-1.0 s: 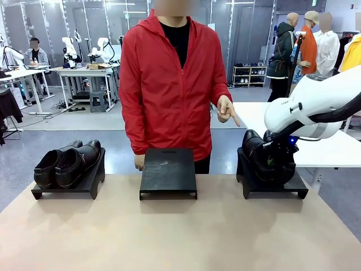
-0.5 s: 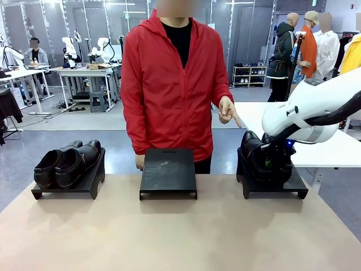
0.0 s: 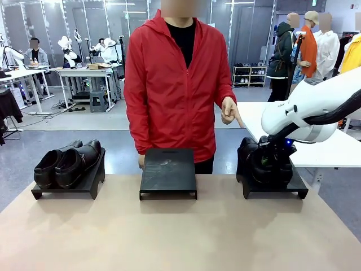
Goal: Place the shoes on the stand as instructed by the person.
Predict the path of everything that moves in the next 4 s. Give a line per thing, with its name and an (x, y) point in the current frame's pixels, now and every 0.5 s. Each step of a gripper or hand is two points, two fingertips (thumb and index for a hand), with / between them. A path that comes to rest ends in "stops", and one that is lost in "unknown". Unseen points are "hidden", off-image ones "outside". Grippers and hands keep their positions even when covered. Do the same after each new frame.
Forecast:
human hand on the left: (146, 167)/(143, 170) (151, 164)/(148, 168) (157, 162)/(155, 166) (161, 161)/(157, 165) (160, 161)/(155, 165) (149, 163)/(145, 166) (142, 165)/(138, 168) (137, 167)/(133, 169) (134, 168)/(129, 171)
human hand on the right: (227, 115)/(243, 128) (229, 116)/(245, 128) (225, 155)/(228, 157) (225, 160)/(228, 161) (224, 163)/(228, 164) (214, 164)/(218, 166) (205, 165)/(209, 168) (200, 167)/(204, 169) (197, 168)/(201, 171)
robot's right gripper: (277, 163)/(259, 161) (279, 159)/(258, 157) (279, 159)/(258, 157) (279, 159)/(257, 157) (279, 159)/(257, 157) (287, 148)/(264, 145) (312, 169)/(297, 154) (356, 220)/(359, 200) (357, 227)/(360, 207)

